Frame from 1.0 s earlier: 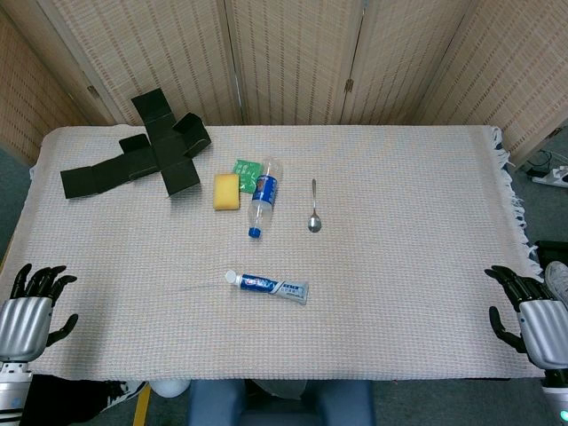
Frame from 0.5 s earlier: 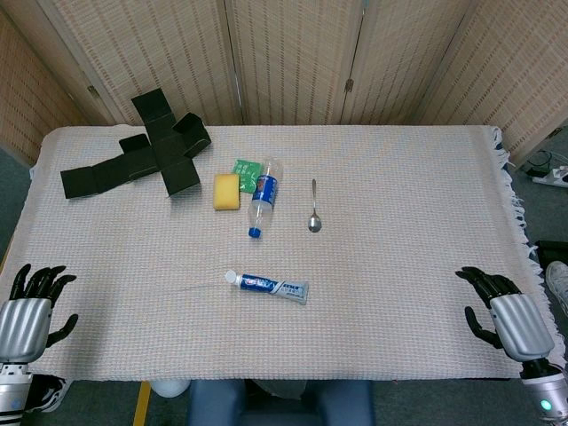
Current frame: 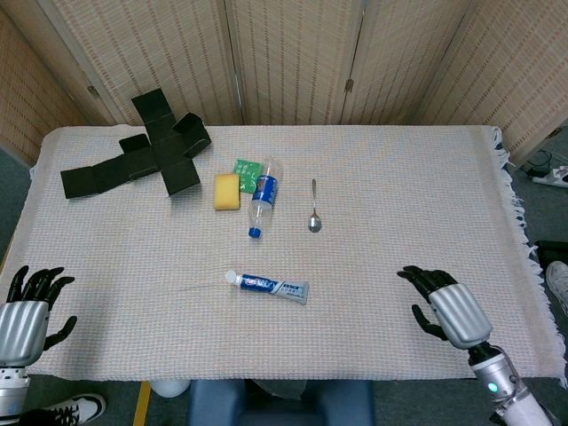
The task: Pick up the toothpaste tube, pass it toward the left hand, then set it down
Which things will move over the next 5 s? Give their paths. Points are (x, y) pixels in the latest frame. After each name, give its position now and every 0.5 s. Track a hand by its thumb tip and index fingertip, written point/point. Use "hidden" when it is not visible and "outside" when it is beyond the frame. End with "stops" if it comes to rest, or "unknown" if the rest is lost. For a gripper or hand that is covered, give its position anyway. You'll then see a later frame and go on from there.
blue and white toothpaste tube: (269, 287) (269, 287) (269, 287) (269, 286) (267, 285) (265, 285) (264, 284) (265, 280) (266, 277) (263, 278) (261, 278)
left robot hand: (75, 318)/(74, 280) (73, 321)/(72, 282) (75, 321)/(74, 282) (73, 321)/(73, 282) (73, 320)/(73, 282) (74, 320)/(73, 282) (77, 317)/(77, 278) (115, 305)/(122, 269) (163, 298)/(183, 270) (190, 299)/(218, 275) (189, 297)/(215, 273)
right robot hand: (414, 306)/(398, 273) (336, 314)/(316, 269) (293, 308)/(274, 263) (279, 300)/(261, 260) (273, 295)/(259, 262) (266, 292)/(255, 271) (264, 290)/(254, 270) (266, 287)/(259, 269) (266, 284)/(261, 268) (260, 285)/(255, 269) (257, 284)/(253, 269)

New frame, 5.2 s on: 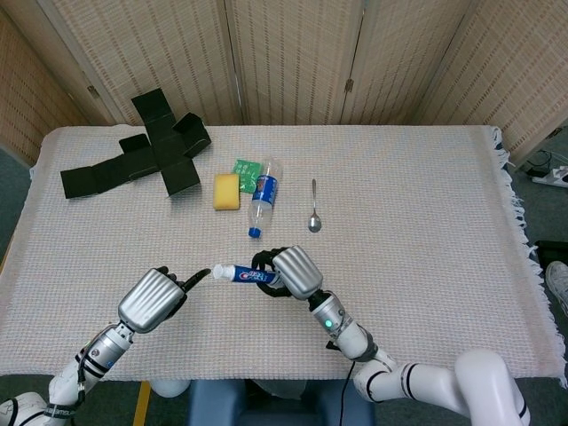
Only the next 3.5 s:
blue and white toothpaste tube: (261, 277) (261, 283) (246, 293) (229, 302) (218, 305) (229, 302) (267, 294) (285, 291)
left robot hand: (186, 296)/(209, 271) (183, 297)/(194, 250) (192, 298)/(201, 240) (204, 299)/(213, 236) (217, 305)/(226, 243) (210, 299)/(217, 237) (190, 290)/(188, 230) (163, 283)/(153, 227)
right robot hand: (258, 283)/(255, 268) (258, 290)/(256, 274) (244, 300)/(242, 283) (228, 309)/(226, 291) (215, 313)/(215, 295) (225, 309)/(225, 291) (264, 301)/(259, 284) (306, 276)/(292, 250)

